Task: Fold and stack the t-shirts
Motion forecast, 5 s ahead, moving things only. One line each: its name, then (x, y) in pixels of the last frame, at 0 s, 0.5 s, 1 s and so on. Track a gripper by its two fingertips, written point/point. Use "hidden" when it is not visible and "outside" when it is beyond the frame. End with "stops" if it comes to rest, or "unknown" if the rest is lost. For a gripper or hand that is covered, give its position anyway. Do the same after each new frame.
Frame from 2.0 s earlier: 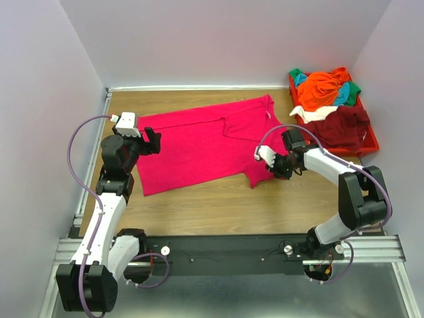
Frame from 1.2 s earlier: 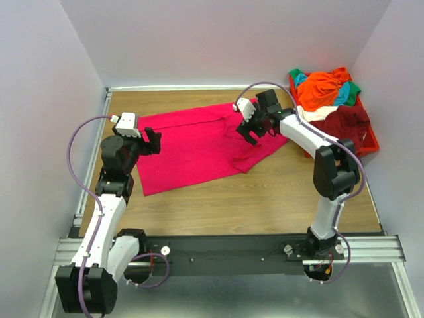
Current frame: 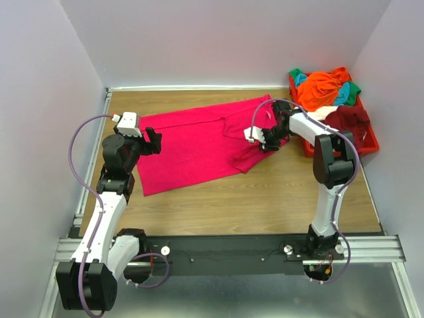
robot's left gripper: (142, 132)/(161, 133) (142, 132)/(161, 134) (143, 133)/(162, 135) (144, 135)/(161, 135) (148, 169)/(157, 159) (150, 192)/(154, 183) (148, 194)/(151, 186) (148, 192)/(149, 189) (145, 178)/(145, 178) (145, 173)/(145, 173) (136, 168)/(136, 168)
robot's right gripper: (263, 153)/(261, 145) (261, 149)/(259, 141) (258, 148)/(258, 147) (262, 140)/(262, 140) (274, 148)/(274, 148) (278, 145)/(278, 145) (277, 144)/(277, 144) (277, 144)/(277, 144) (277, 142)/(277, 142) (272, 121)/(272, 121) (267, 113)/(267, 113)

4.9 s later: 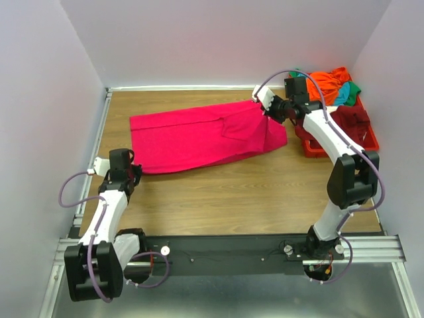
robot's left gripper: (139, 169)/(139, 169) (136, 164)/(136, 164) (136, 156)/(136, 156) (136, 152)/(136, 152) (135, 153)/(135, 153) (135, 153)/(135, 153) (135, 151)/(135, 151) (134, 146)/(134, 146) (133, 142)/(133, 142) (129, 148)/(135, 136) (110, 122)/(126, 113)
robot's right gripper: (268, 114)/(268, 114) (265, 109)/(265, 109) (265, 105)/(265, 105) (265, 103)/(265, 103) (263, 102)/(263, 102) (261, 99)/(261, 99) (261, 98)/(261, 98) (260, 99)/(260, 99) (259, 102)/(259, 102) (256, 98)/(259, 95) (248, 103)/(263, 93)

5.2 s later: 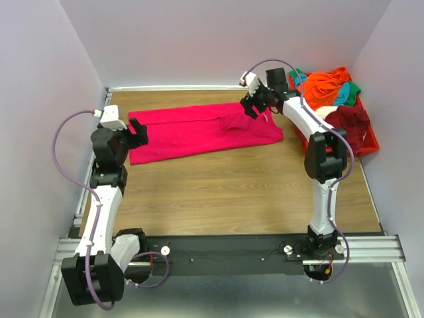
pink t-shirt: (205, 131) (205, 131) (205, 131) (205, 131) (205, 131) (205, 131) (206, 131) (208, 145) (211, 182) stops
robot's left gripper: (125, 128)/(144, 126) (130, 131)/(150, 131) (130, 130)/(150, 131) (130, 129)/(150, 130) (131, 130)/(151, 130) (105, 130)/(127, 124) (104, 131)/(125, 124) (110, 129)/(131, 124) (159, 125)/(176, 129) (209, 123)/(220, 129) (224, 134)/(228, 136)
robot's right gripper: (244, 114)/(253, 101) (241, 134)/(243, 128) (243, 128)/(243, 128) (233, 113)/(234, 112) (217, 125)/(227, 109) (192, 170)/(189, 157) (187, 157)/(187, 151) (199, 166)/(199, 166) (250, 207)/(244, 186) (274, 164)/(287, 151) (274, 163)/(286, 152)

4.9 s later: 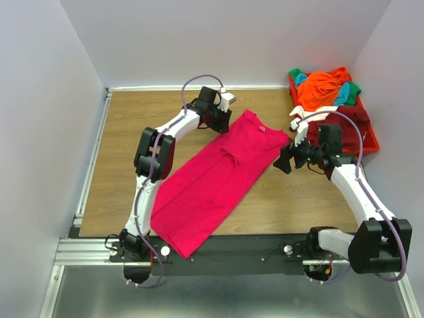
pink t-shirt: (211, 184) (211, 184) (198, 165) (191, 158) (190, 157) (192, 157) (204, 156) (228, 155) (233, 155) stops
robot's left gripper: (222, 128)/(227, 131) (225, 135)/(225, 135) (199, 119)/(199, 119) (167, 93)/(183, 93) (139, 129)/(162, 132) (128, 132)/(154, 134) (131, 131)/(157, 135) (164, 135)/(183, 147) (202, 158)/(210, 181) (222, 200)/(218, 219) (217, 208)/(213, 220)
robot's right gripper: (274, 163)/(287, 152) (274, 163)/(287, 152) (275, 163)/(287, 153) (265, 165)/(275, 157) (227, 156)/(236, 156) (224, 150)/(225, 150) (248, 145)/(248, 145) (265, 153)/(274, 148) (260, 186)/(261, 167) (259, 221)/(255, 200) (263, 221)/(258, 199)

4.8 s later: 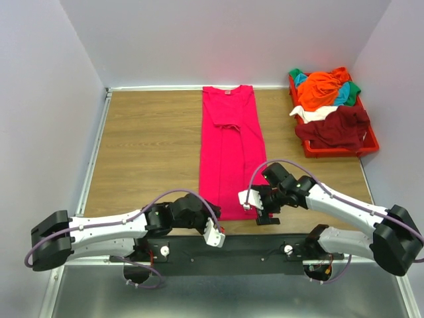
pink t-shirt: (233, 155) (233, 155) (233, 154) (232, 153) (232, 146) (231, 135) (231, 129) stops
robot's left gripper: (220, 209)/(216, 222) (216, 211)/(210, 223) (217, 217)/(217, 217) (215, 215)/(215, 215) (213, 205)/(213, 205) (213, 157)/(213, 157) (217, 131)/(217, 131) (218, 125)/(218, 125) (217, 118)/(218, 125) (190, 99)/(198, 114) (208, 148)/(207, 160)
robot's right gripper: (261, 222)/(256, 200) (264, 220)/(259, 201) (262, 210)/(260, 203) (261, 206)/(261, 206) (257, 196)/(257, 196) (259, 162)/(259, 162) (257, 133)/(257, 133) (255, 123)/(255, 123) (251, 126)/(258, 114) (252, 125)/(263, 109) (257, 163)/(256, 148)

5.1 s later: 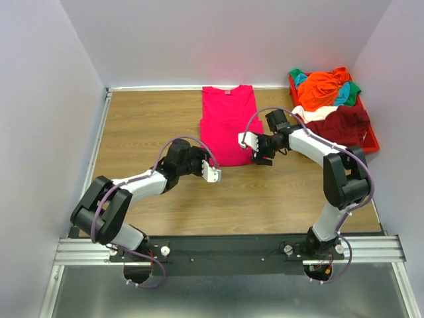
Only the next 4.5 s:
pink t-shirt: (232, 127) (232, 127) (232, 126) (232, 125) (240, 148) (242, 141) (244, 135) (246, 128) (245, 126) (244, 125)
robot's left gripper: (209, 150)/(209, 163) (213, 154)/(211, 165) (213, 152)/(210, 163) (210, 159)/(210, 159) (215, 179)/(215, 179) (216, 179)/(216, 179) (224, 113)/(224, 113) (229, 100)/(229, 100) (214, 67)/(227, 82) (206, 85)/(220, 96)
robot's right gripper: (257, 164)/(256, 149) (258, 166)/(258, 152) (257, 162)/(257, 151) (257, 157)/(257, 157) (266, 183)/(266, 183) (269, 177)/(269, 177) (273, 124)/(273, 124) (274, 120)/(274, 120) (269, 111)/(286, 100) (259, 130)/(270, 119)

